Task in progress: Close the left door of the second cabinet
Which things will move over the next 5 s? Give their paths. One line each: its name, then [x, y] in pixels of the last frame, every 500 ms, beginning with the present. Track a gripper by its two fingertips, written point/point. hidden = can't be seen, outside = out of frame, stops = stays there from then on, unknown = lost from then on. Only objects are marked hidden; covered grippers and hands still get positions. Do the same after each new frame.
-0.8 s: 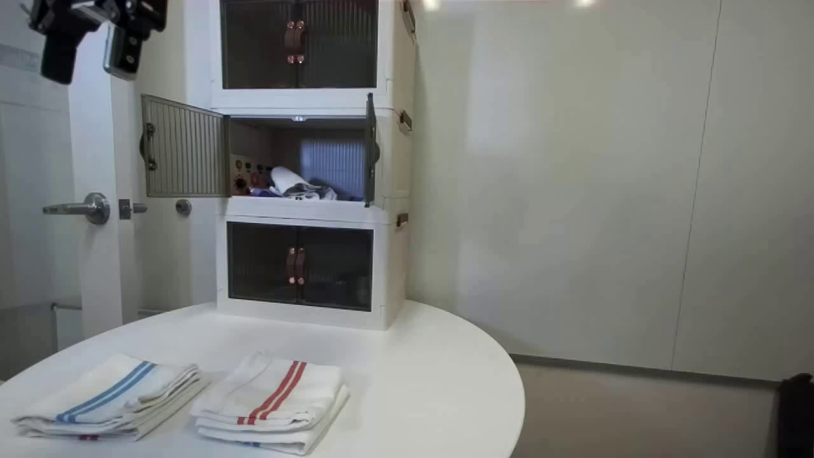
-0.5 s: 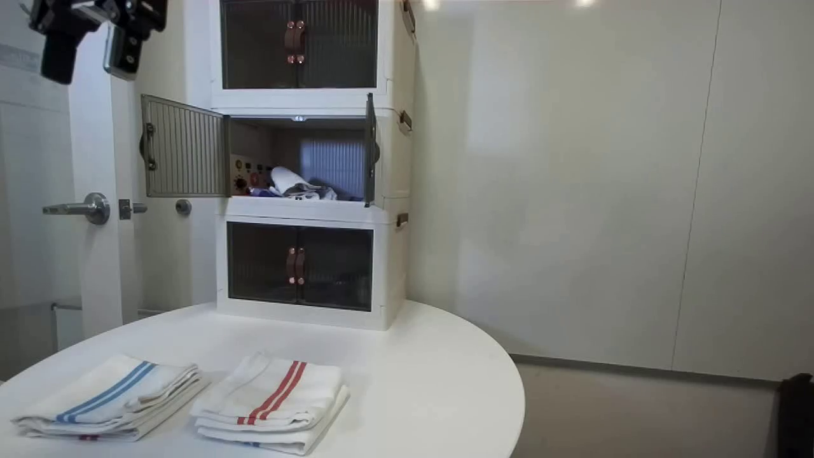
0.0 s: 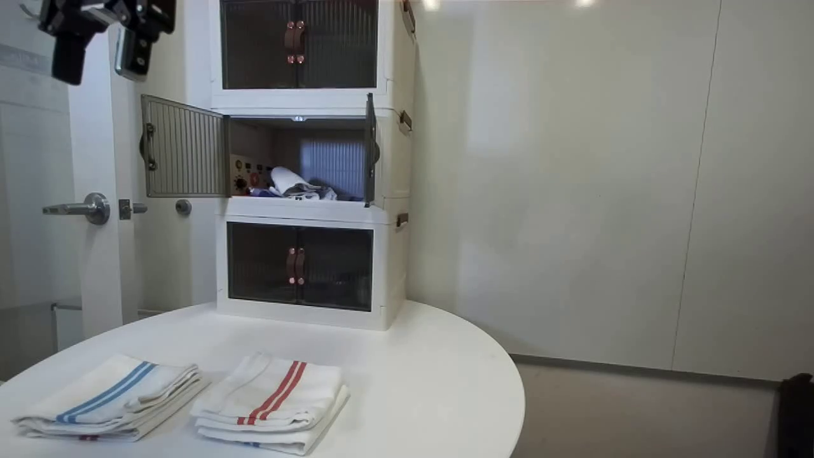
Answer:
dark translucent ribbed cabinet door: [187, 151] [187, 151] [187, 151] [187, 151] [187, 151] [187, 151] [187, 151] [192, 151] [218, 151] [238, 153] [242, 154]
gripper: [131, 78]/[71, 84] [194, 75]/[133, 78] [205, 50]/[147, 53] [184, 56]/[131, 56] [159, 85]/[112, 84] [164, 94]/[122, 93] [160, 106]/[124, 107] [197, 104]/[170, 113] [226, 94]/[204, 110] [252, 83]/[236, 103] [228, 95]/[203, 104]

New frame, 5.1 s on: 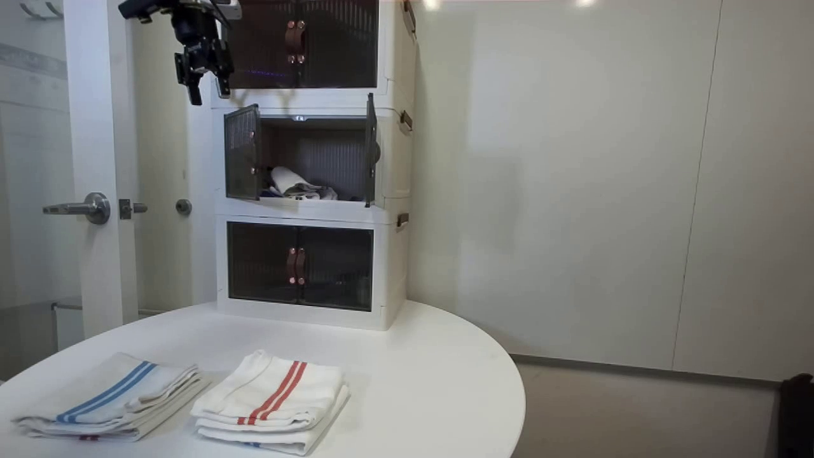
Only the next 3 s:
dark translucent ribbed cabinet door: [242, 154] [243, 154] [256, 156] stops
gripper: [227, 100]/[202, 106] [241, 133]/[221, 135] [258, 139]/[237, 140] [266, 144]/[244, 146] [249, 131]/[219, 129] [212, 93]/[166, 87] [206, 32]/[142, 30]

